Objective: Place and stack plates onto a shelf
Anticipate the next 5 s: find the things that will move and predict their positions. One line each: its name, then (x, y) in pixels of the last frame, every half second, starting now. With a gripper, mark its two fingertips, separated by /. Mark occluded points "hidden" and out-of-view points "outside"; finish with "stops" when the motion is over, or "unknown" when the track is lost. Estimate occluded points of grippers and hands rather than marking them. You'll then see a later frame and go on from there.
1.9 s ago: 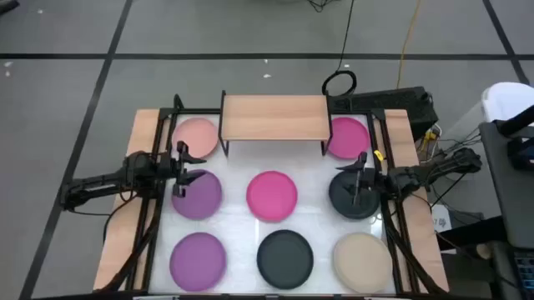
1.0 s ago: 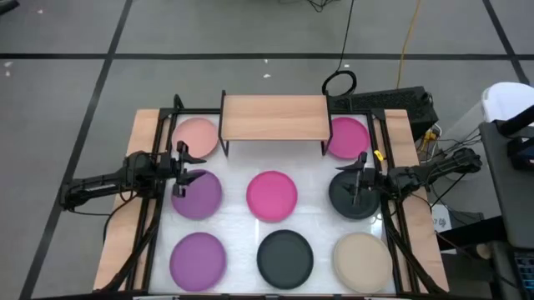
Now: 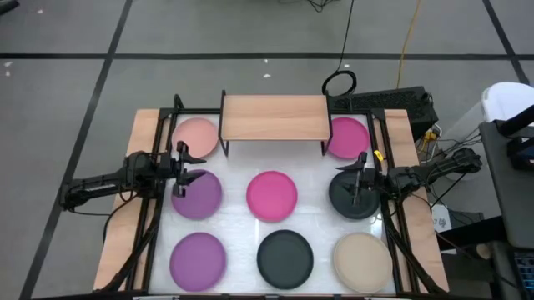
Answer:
robot's right gripper: (332, 181)/(334, 171) (332, 181)/(334, 171) (332, 181)/(334, 171) (332, 181)/(334, 171) (332, 181)/(334, 171) (332, 182)/(334, 170) (332, 181)/(334, 170) (351, 173)/(353, 160) (320, 173)/(323, 160) (288, 189)/(290, 176) (274, 208)/(273, 196)

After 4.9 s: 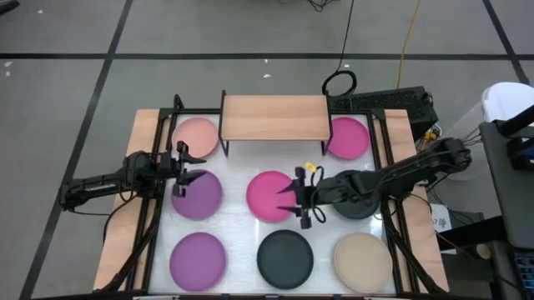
bright pink plate: (272, 196) (272, 196) (272, 196) (272, 196) (272, 196) (272, 196) (272, 196) (272, 196) (273, 196) (275, 183) (280, 149)
robot's right gripper: (277, 205)/(276, 193) (269, 206)/(269, 194) (278, 203)/(278, 192) (292, 213)/(291, 202) (293, 210)/(292, 199) (287, 210)/(285, 199) (276, 208)/(274, 198) (289, 215)/(286, 205) (294, 215)/(291, 205) (292, 207)/(292, 207) (277, 189)/(277, 188)

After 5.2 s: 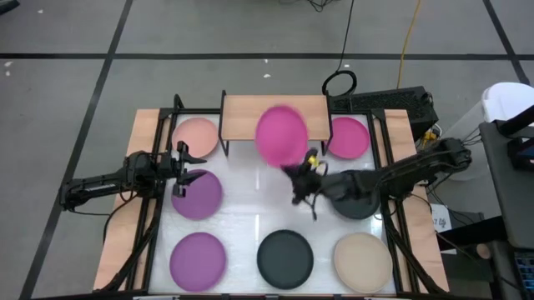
bright pink plate: (281, 136) (285, 117) (290, 103) (295, 111) (299, 112) stops
robot's left gripper: (207, 162)/(207, 173) (207, 162)/(207, 173) (207, 162)/(207, 173) (207, 162)/(207, 173) (207, 162)/(207, 173) (207, 162)/(207, 173) (207, 162)/(207, 173) (207, 162)/(207, 173) (207, 162)/(206, 173) (207, 159)/(206, 168) (198, 152)/(196, 162)
robot's right gripper: (280, 163)/(280, 163) (287, 111)/(287, 111) (289, 129)/(289, 129) (295, 132)/(295, 131) (296, 131)/(296, 130) (295, 134)/(295, 131) (288, 135)/(290, 127) (304, 147)/(305, 137) (299, 180)/(298, 171) (300, 183)/(300, 174) (300, 176)/(301, 167)

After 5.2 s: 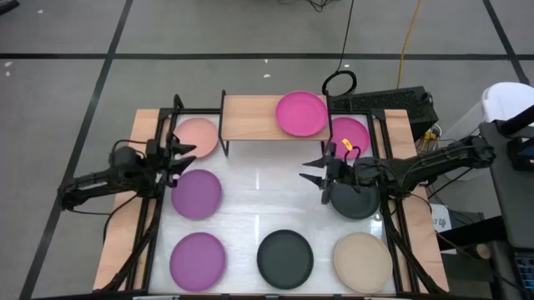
peach plate: (195, 137) (195, 137) (195, 137) (195, 137) (195, 137) (190, 133) (194, 116) (212, 91) (257, 91) (294, 103) (304, 114)
robot's left gripper: (198, 147)/(198, 157) (199, 146)/(203, 154) (200, 149)/(205, 156) (200, 147)/(205, 154) (199, 151)/(204, 158) (199, 155)/(199, 155) (195, 136)/(195, 136) (213, 112)/(214, 113) (260, 116)/(260, 116) (290, 131)/(290, 132) (291, 133)/(291, 134)
robot's right gripper: (300, 174)/(301, 165) (299, 171)/(301, 162) (299, 171)/(301, 162) (299, 171)/(301, 162) (299, 172)/(301, 163) (299, 172)/(301, 163) (299, 172)/(301, 163) (299, 172)/(301, 163) (313, 164)/(315, 154) (326, 166)/(327, 157) (325, 167)/(325, 157)

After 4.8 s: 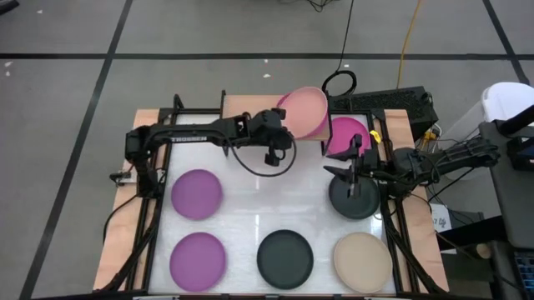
robot's left gripper: (292, 135)/(292, 137) (291, 128)/(290, 133) (286, 118)/(287, 127) (247, 123)/(249, 134) (220, 141)/(223, 150) (220, 143)/(223, 152) (222, 147)/(224, 156) stops
robot's right gripper: (325, 167)/(325, 157) (322, 168)/(323, 158) (321, 168)/(322, 159) (320, 169)/(321, 160) (325, 162)/(325, 153) (323, 156)/(324, 147) (333, 167)/(335, 159) (340, 163)/(344, 157) (340, 156)/(344, 151) stops

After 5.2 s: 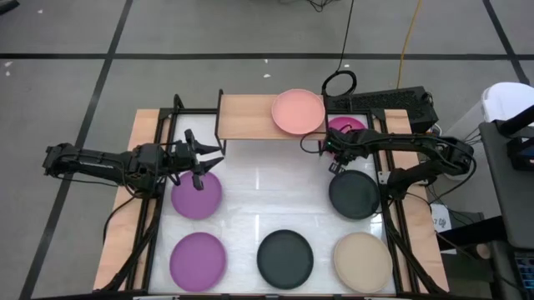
bright pink plate: (346, 137) (355, 138) (355, 136) (350, 149) (345, 140) (349, 140) (347, 140) (348, 140) (350, 140) (350, 125) (350, 99)
robot's right gripper: (340, 156)/(341, 154) (346, 154)/(346, 154) (348, 143)/(348, 143) (343, 141)/(343, 141) (339, 164)/(340, 161) (335, 166)/(340, 158) (336, 164)/(341, 156) (336, 161)/(342, 154) (340, 159)/(340, 159) (338, 143)/(338, 143) (341, 116)/(341, 116)

